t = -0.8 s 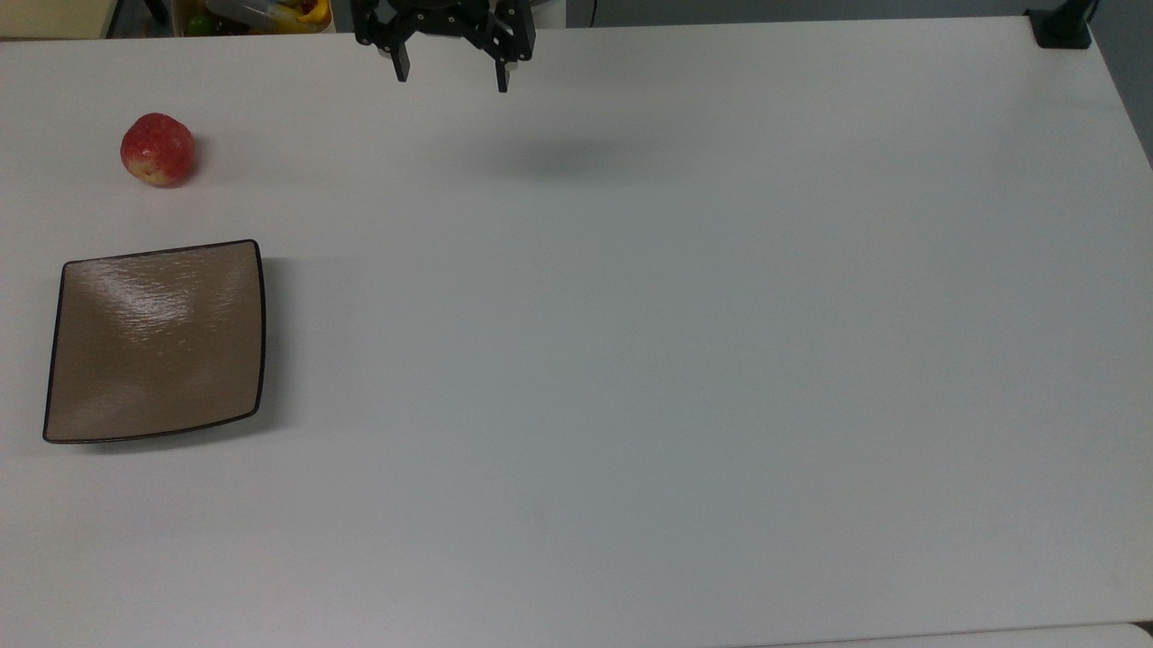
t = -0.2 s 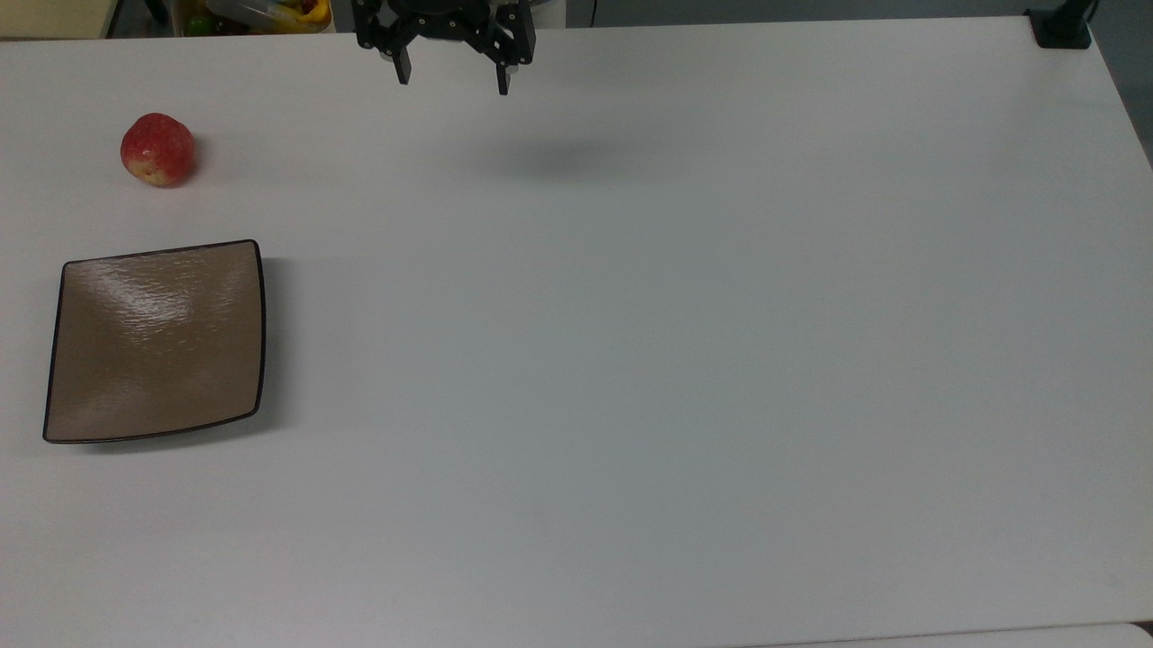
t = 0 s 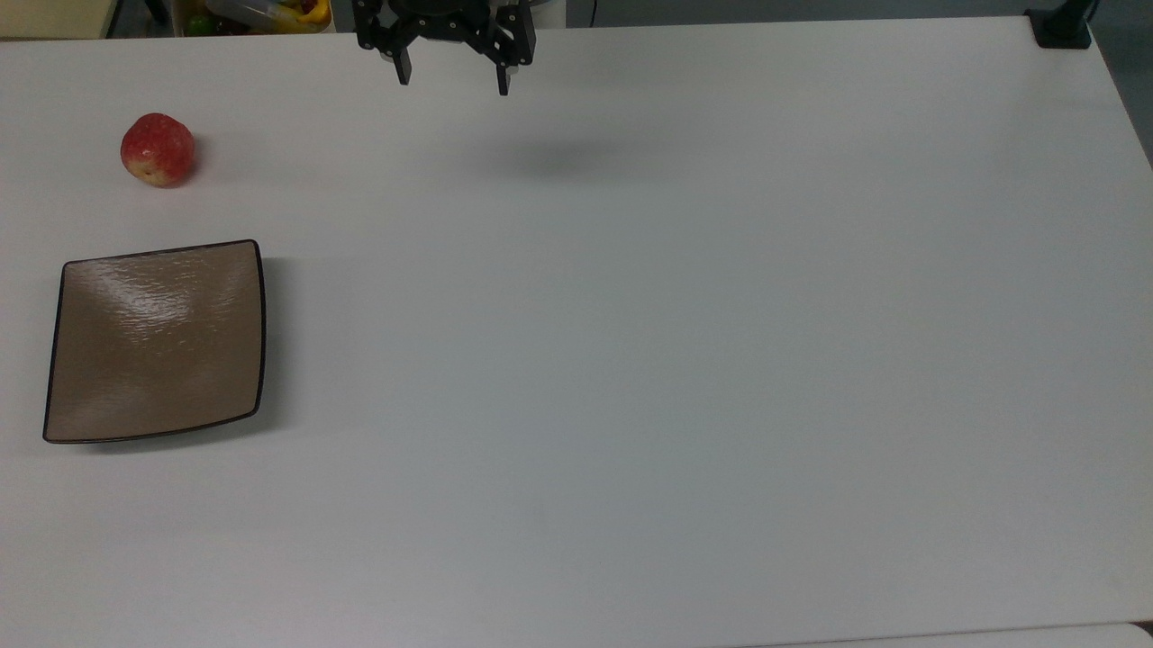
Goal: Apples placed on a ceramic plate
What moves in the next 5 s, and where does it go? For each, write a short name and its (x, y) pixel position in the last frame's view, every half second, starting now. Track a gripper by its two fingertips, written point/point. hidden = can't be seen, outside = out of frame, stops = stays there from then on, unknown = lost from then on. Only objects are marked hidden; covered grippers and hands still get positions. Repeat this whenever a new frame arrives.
red apple: (159, 149) (159, 149) (159, 149) (159, 149) (159, 149) (159, 149) (159, 149) (158, 149) (153, 150) (146, 152) (97, 170)
gripper: (409, 79)/(499, 89) (388, 67)/(477, 77) (249, 54)/(336, 73) (134, 21)/(222, 35) (85, 74)/(167, 94) (86, 103)/(164, 123) (93, 122)/(170, 141) (107, 138)/(182, 155) (121, 145)/(176, 157) (117, 145)/(171, 158) (59, 158)/(113, 178)

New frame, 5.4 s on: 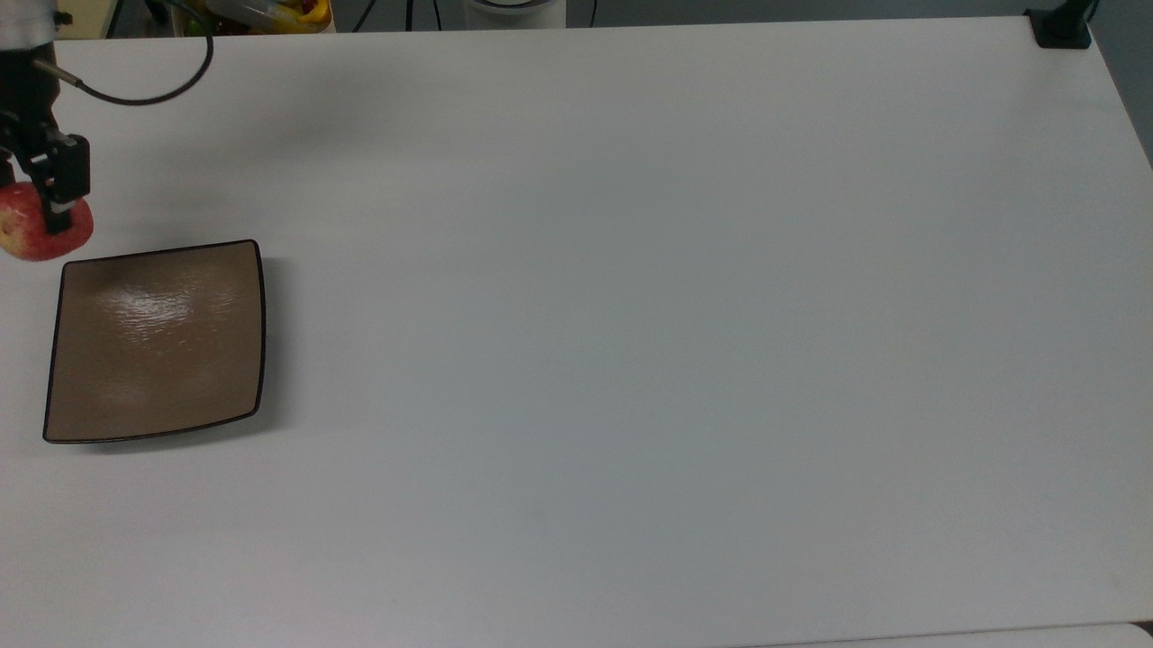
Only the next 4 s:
red apple: (43, 220) (88, 299) (144, 325) (155, 326) (154, 339) (170, 331) stops
gripper: (7, 199)/(57, 226) (48, 283)/(92, 313) (42, 280)/(102, 320) (51, 274)/(112, 313) (153, 159)/(227, 190) (263, 94)/(353, 116) (405, 103)/(496, 110) (425, 85)/(516, 89) (443, 88)/(534, 92)

